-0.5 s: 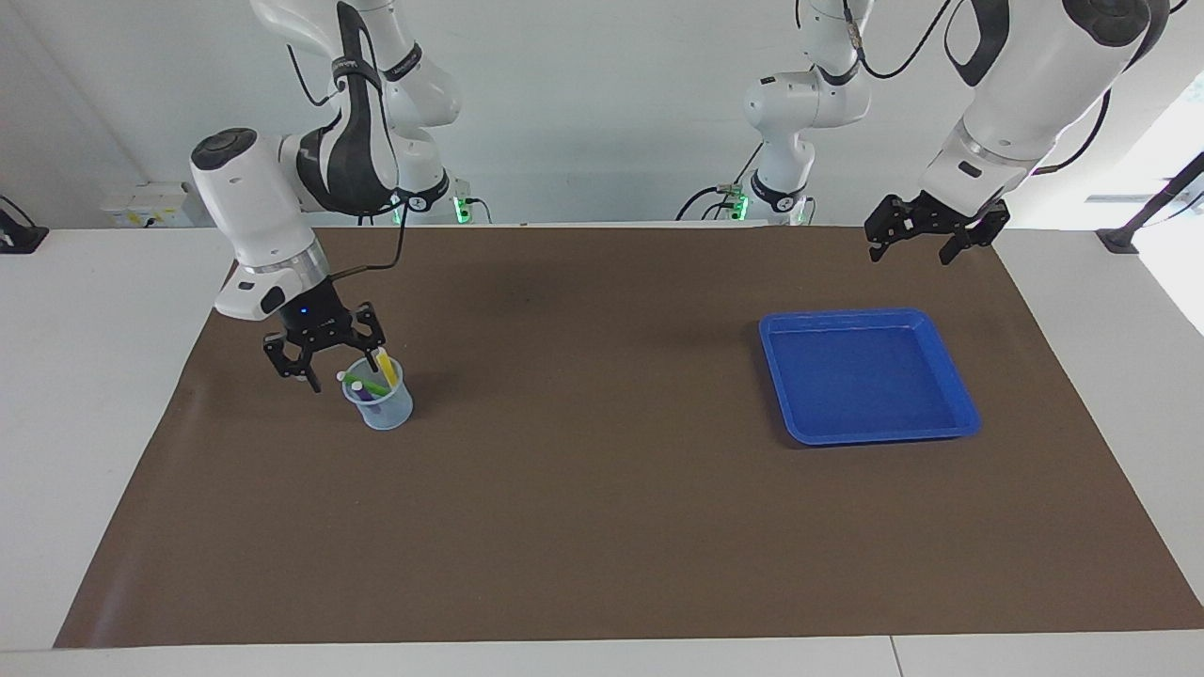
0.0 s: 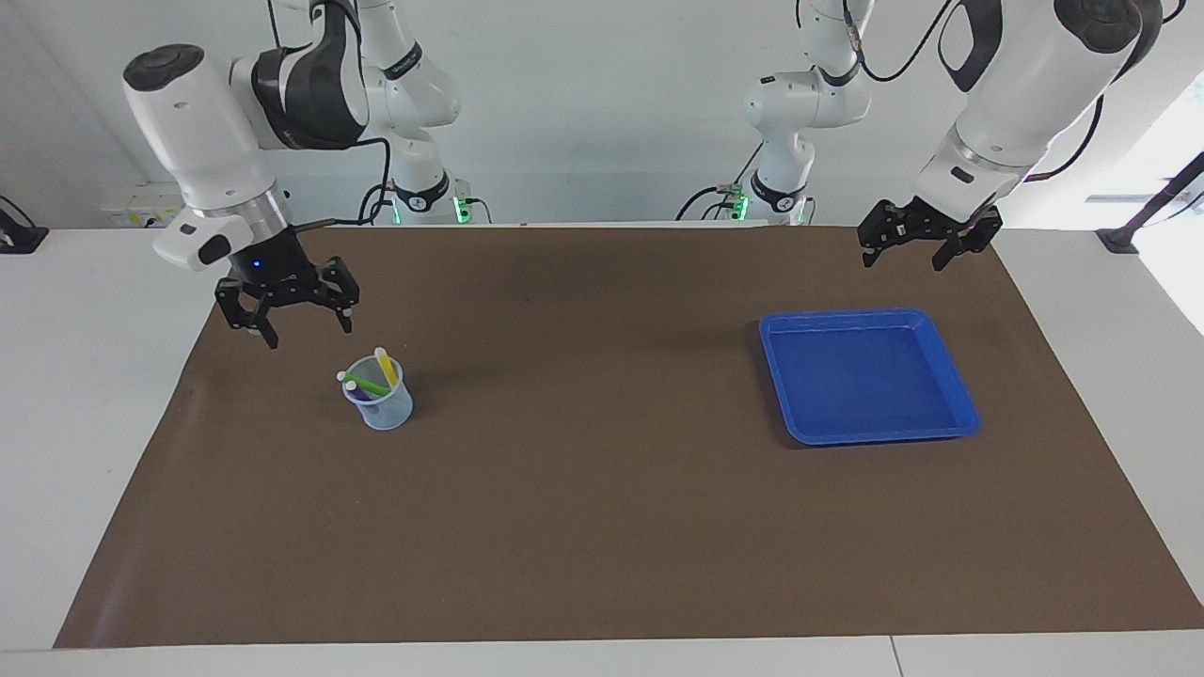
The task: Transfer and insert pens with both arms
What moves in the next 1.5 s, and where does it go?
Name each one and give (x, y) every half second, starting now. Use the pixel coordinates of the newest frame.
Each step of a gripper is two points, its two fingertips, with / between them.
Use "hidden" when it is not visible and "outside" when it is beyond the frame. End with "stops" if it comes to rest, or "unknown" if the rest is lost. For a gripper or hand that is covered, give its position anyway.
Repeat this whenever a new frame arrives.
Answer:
robot's right gripper: (277, 343)/(345, 329) (263, 272)/(337, 270) (268, 257)/(339, 261) (270, 256)/(341, 260)

